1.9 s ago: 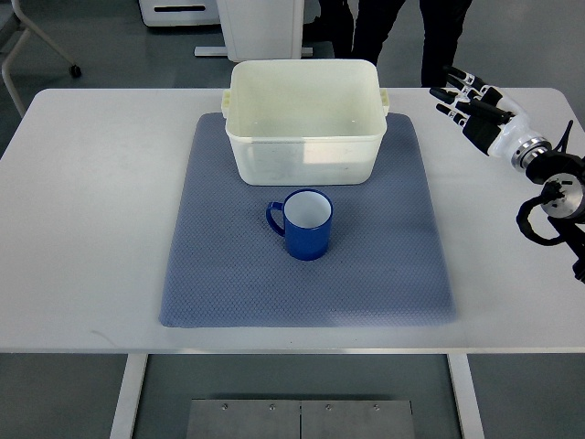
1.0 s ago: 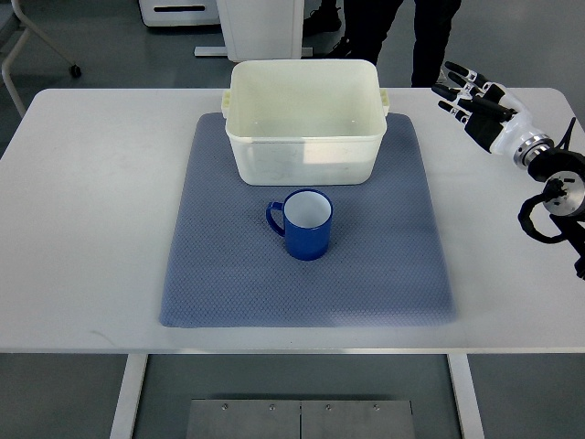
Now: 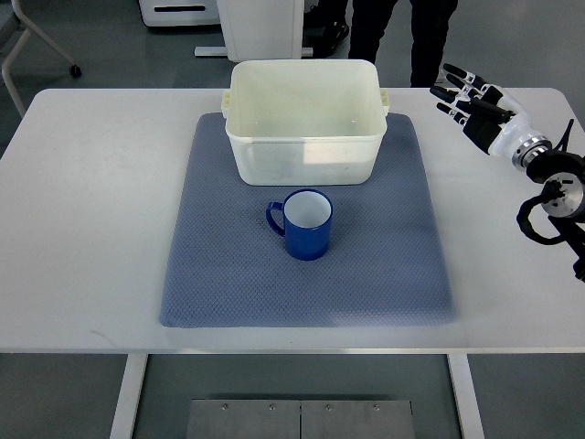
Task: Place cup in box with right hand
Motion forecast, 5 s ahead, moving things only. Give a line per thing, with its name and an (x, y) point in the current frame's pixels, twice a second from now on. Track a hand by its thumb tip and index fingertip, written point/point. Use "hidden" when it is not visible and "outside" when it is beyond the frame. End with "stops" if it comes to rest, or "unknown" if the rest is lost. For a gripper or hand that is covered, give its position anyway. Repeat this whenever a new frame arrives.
five-fingered robot hand: (431, 90)/(444, 66) (418, 85)/(427, 54) (405, 80)/(410, 42) (377, 93)/(375, 44) (345, 143)/(330, 85) (328, 186)/(306, 130) (317, 218)/(293, 166) (316, 221)/(294, 170) (315, 224)/(295, 174) (315, 226)/(297, 177) (313, 229)/(297, 182)

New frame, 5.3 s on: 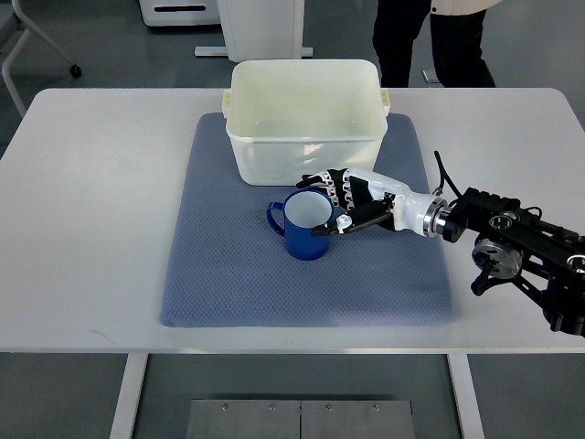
blue mug: (304, 224) (305, 225) (305, 228) (307, 228) (308, 228) (313, 221) (323, 200) (342, 144) (336, 92) (313, 51) (308, 77)
five-fingered robot hand: (312, 231)/(297, 185) (308, 242)/(302, 190) (304, 236)/(305, 194) (305, 235)/(305, 194) (307, 234)/(305, 194) (312, 227)/(308, 187) (323, 206)/(318, 165) (344, 150)/(339, 103) (335, 96)/(332, 49) (307, 51)/(309, 9) (299, 77)/(304, 39)

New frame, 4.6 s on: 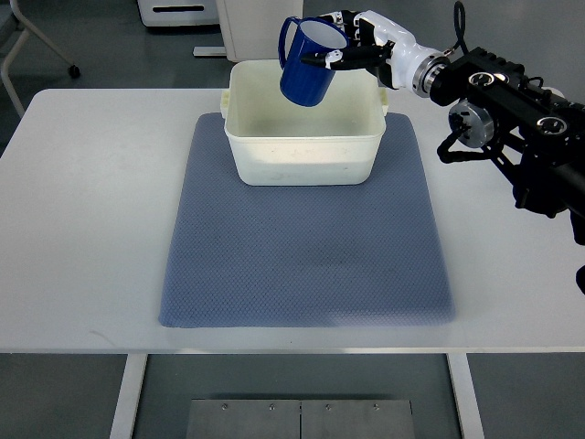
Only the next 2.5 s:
blue mug: (310, 60) (308, 81) (305, 101) (310, 111) (315, 120) (318, 126)
five-fingered robot hand: (302, 59)/(307, 20) (299, 82)/(303, 43) (296, 104)/(300, 67) (338, 79)/(346, 41) (381, 54)/(393, 16) (407, 38)/(422, 0)

